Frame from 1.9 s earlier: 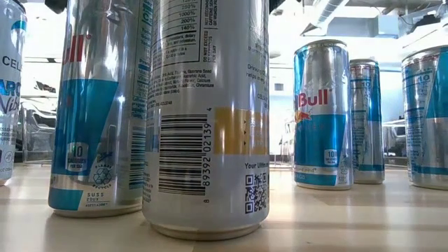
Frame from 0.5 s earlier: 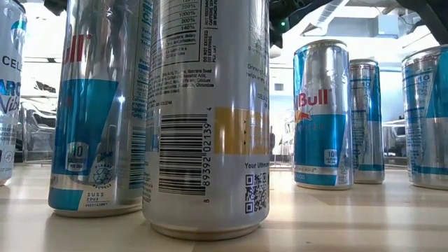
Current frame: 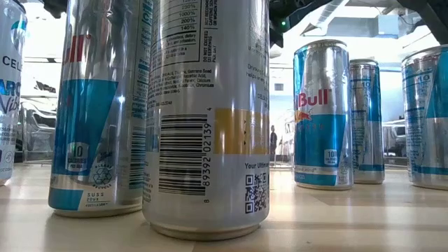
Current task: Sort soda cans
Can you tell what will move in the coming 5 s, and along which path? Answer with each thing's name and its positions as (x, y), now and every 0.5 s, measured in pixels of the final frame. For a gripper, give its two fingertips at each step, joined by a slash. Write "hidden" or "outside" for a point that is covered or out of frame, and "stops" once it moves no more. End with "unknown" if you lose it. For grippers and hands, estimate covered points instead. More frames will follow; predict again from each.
blue and silver Red Bull can: hidden hidden hidden hidden hidden hidden hidden hidden hidden (413, 46) (364, 34)
blue and silver Red Bull can: (323, 115) (323, 115) (323, 115) (323, 115) (323, 115) (323, 115) (323, 115) (323, 115) (323, 115) (323, 115) (311, 117)
robot's left gripper: (125, 40)/(116, 22) (124, 43)/(115, 26) (116, 62)/(109, 48) (124, 54)/(116, 37) (134, 45)/(125, 33) (141, 53)/(138, 48) (144, 57)/(142, 54) (149, 55)/(146, 53) (148, 57)/(147, 52) (136, 72)/(138, 62) (135, 60)/(135, 44)
robot's right gripper: (206, 100)/(214, 107) (214, 48)/(220, 63) (301, 11)/(303, 34) outside outside/(436, 2) outside outside outside outside outside outside/(339, 3)

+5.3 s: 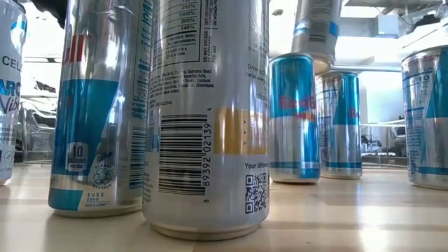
blue and silver Red Bull can: (316, 28) (280, 28) hidden hidden hidden hidden hidden hidden hidden hidden hidden
robot's left gripper: (131, 55)/(129, 33) (137, 38)/(135, 15) (125, 53)/(126, 35) (121, 61)/(124, 43) (120, 61)/(120, 42) (98, 65)/(91, 46) (62, 5)/outside (71, 14)/outside (66, 11)/outside (28, 30)/outside (4, 47)/outside
robot's right gripper: outside/(320, 4) (272, 28)/(274, 43) (259, 97)/(260, 104) (248, 98)/(246, 105) (247, 99)/(246, 107) (248, 63)/(251, 75) outside/(269, 19) outside/(262, 17) outside/(266, 10) outside/(276, 22) outside/(279, 18)

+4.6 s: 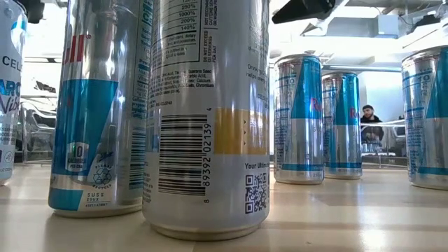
robot's left gripper: (18, 39)/outside (5, 49)/outside (47, 59)/(39, 38) (127, 14)/outside (185, 32)/(187, 18) (211, 64)/(214, 55) (213, 82)/(216, 75) (214, 92)/(217, 85) (213, 93)/(216, 85) (205, 69)/(207, 59) outside
robot's right gripper: outside/(276, 21) outside/(280, 21) outside/(281, 22) outside/(293, 19) outside/(303, 32) (304, 0)/(312, 35) (309, 35)/(318, 58) (310, 34)/(318, 58) (310, 34)/(318, 58) (289, 33)/(303, 49) (283, 25)/(296, 40)

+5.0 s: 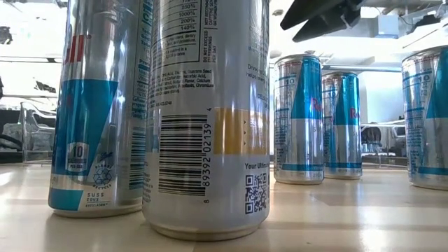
white and yellow Celsius can: (208, 115) (208, 115) (208, 115) (208, 115) (207, 115) (202, 112) (197, 109) (196, 90) (190, 62) (178, 48) (166, 39)
robot's left gripper: outside (116, 1)/outside outside outside outside outside outside (138, 9)/outside (179, 11)/outside (196, 28)/(193, 9) (190, 17)/(188, 3)
robot's right gripper: (283, 25)/(296, 40) outside/(290, 15) outside outside outside outside/(227, 1) outside/(211, 25) outside/(206, 16) outside/(202, 4) outside outside

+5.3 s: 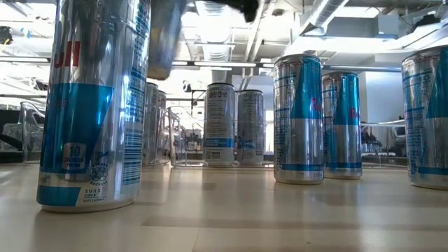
robot's left gripper: (178, 8)/outside (115, 16)/(122, 10) (98, 63)/(106, 57) (96, 77)/(105, 72) (100, 87)/(111, 84) (109, 99)/(121, 99) (107, 109)/(123, 110) (119, 89)/(134, 88) (114, 47)/(118, 33) outside (113, 26)/(120, 9)
robot's right gripper: outside outside outside outside outside outside/(208, 0) outside/(209, 4) outside/(212, 12) outside/(219, 6) outside/(219, 2) outside/(215, 5)

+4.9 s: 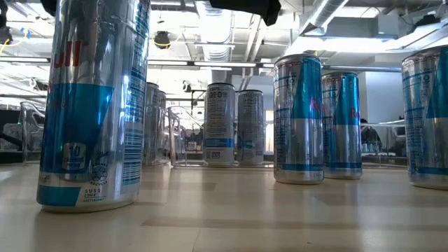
robot's left gripper: (111, 16)/outside (110, 57)/(123, 52) (108, 67)/(120, 65) (106, 70)/(118, 71) (114, 66)/(125, 64) (103, 72)/(116, 74) (102, 72)/(115, 78) (104, 41)/(106, 33) (60, 9)/outside outside outside
robot's right gripper: outside/(215, 3) outside/(216, 11) outside/(216, 15) outside/(217, 16) outside/(218, 18) outside/(218, 18) outside/(219, 19) outside/(220, 20) outside/(227, 15) stops

